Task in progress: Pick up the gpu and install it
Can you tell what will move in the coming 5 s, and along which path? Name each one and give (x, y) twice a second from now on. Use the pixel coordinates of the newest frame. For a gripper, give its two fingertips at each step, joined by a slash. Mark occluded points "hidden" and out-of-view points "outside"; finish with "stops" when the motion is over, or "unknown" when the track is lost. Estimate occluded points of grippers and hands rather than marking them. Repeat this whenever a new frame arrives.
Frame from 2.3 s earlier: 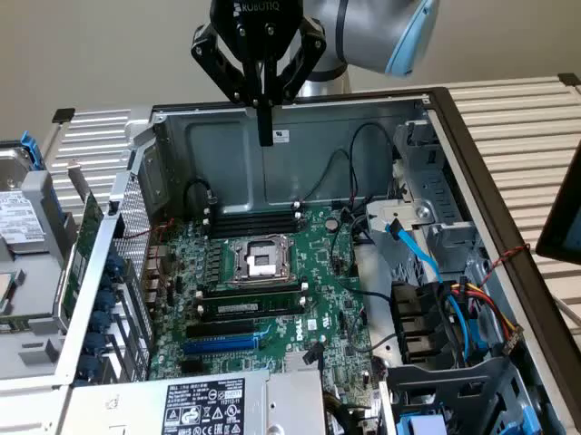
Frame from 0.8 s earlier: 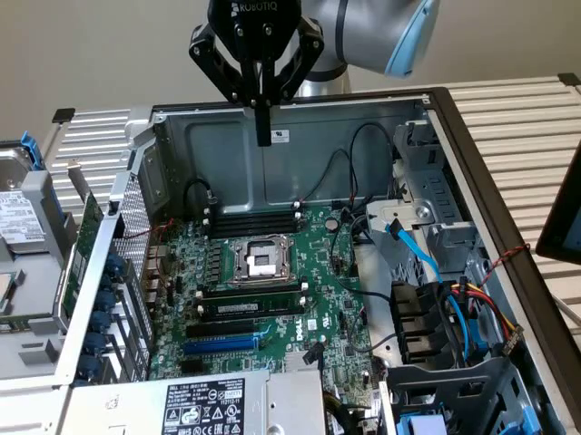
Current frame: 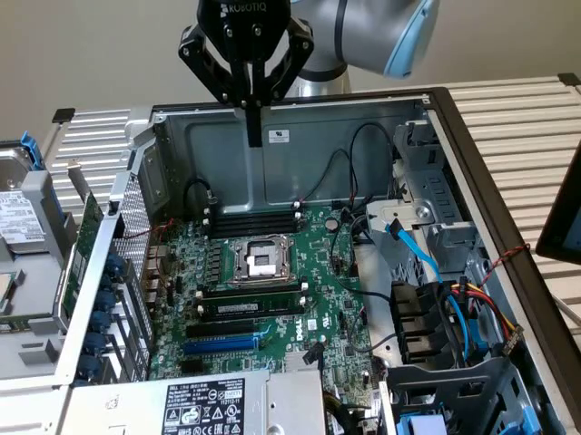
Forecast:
black two-finger gripper: (252, 146)/(259, 146) (244, 147)/(251, 146) (234, 148)/(241, 147) (217, 149)/(224, 149) (198, 150)/(204, 150) (177, 152)/(183, 151) (155, 153)/(162, 152) (135, 154)/(141, 154) (116, 155)/(122, 155) (100, 156)/(107, 156) (88, 155)/(95, 154)

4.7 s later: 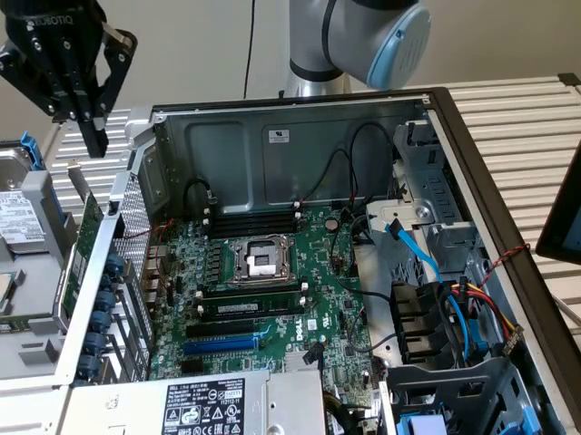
black two-finger gripper: (93, 157)/(101, 156) (84, 154)/(91, 153) (74, 151)/(82, 150) (61, 148)/(68, 147) (48, 148)/(55, 147) (39, 148)/(46, 147) (35, 146)/(42, 146) (31, 145)/(38, 144) (27, 144)/(34, 143) (25, 145)/(32, 144) (19, 147)/(27, 145)

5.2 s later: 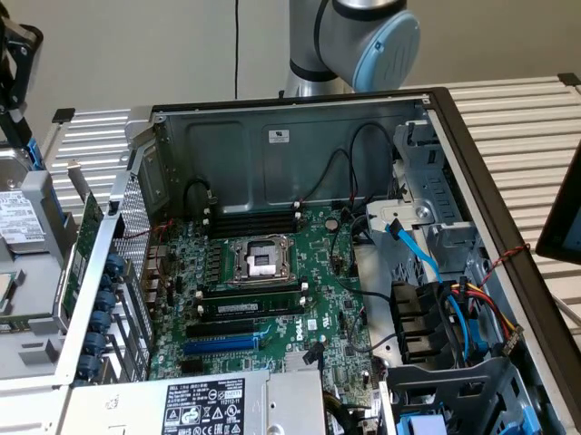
black two-finger gripper: (17, 148)/(25, 146) (13, 152)/(23, 149) (7, 156)/(28, 152) (1, 165)/(32, 161) (0, 183)/(31, 179) (1, 197)/(31, 193) (3, 206)/(35, 201) (7, 216)/(40, 211) (9, 222)/(41, 217) (13, 227)/(46, 222) (17, 232)/(49, 227)

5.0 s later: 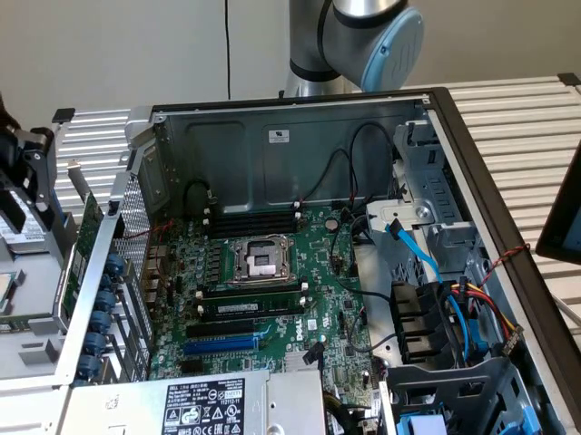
black two-finger gripper: (17, 232)/(49, 227) (20, 238)/(52, 234) (22, 245)/(55, 240) (25, 252)/(60, 248) (29, 259)/(64, 254) (32, 263)/(67, 259) (36, 264)/(70, 261) (40, 268)/(74, 264) (43, 272)/(77, 268) (46, 273)/(78, 269) (48, 275)/(80, 270)

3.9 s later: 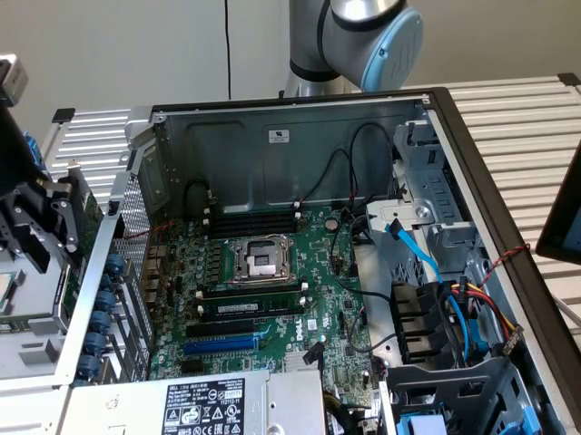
black two-finger gripper: (43, 272)/(76, 267) (45, 273)/(78, 269) (48, 274)/(80, 270) (50, 276)/(81, 271) (53, 277)/(83, 272) (55, 278)/(84, 273) (56, 279)/(85, 274) (58, 280)/(86, 275) stops

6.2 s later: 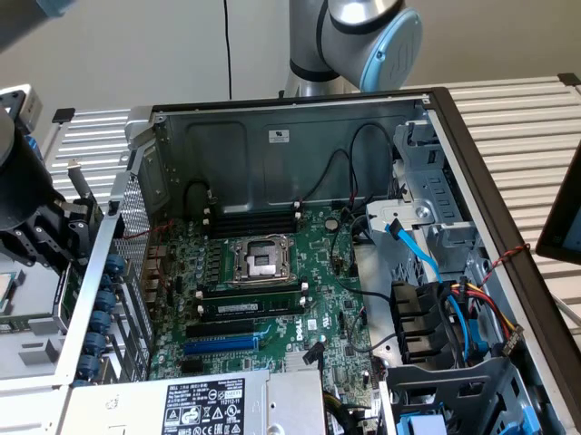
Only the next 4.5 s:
green graphics card: (79, 256) (79, 256) (79, 256) (79, 256) (79, 256) (79, 256) (76, 251) (74, 246) (71, 240) (69, 235)
black two-finger gripper: (71, 281)/(79, 279) (71, 281)/(79, 279) (71, 281)/(79, 279) (71, 282)/(79, 280) (71, 282)/(79, 280) (71, 283)/(79, 281) (68, 275)/(77, 273) (66, 267)/(74, 266) (63, 260)/(72, 258) (61, 252)/(70, 250)

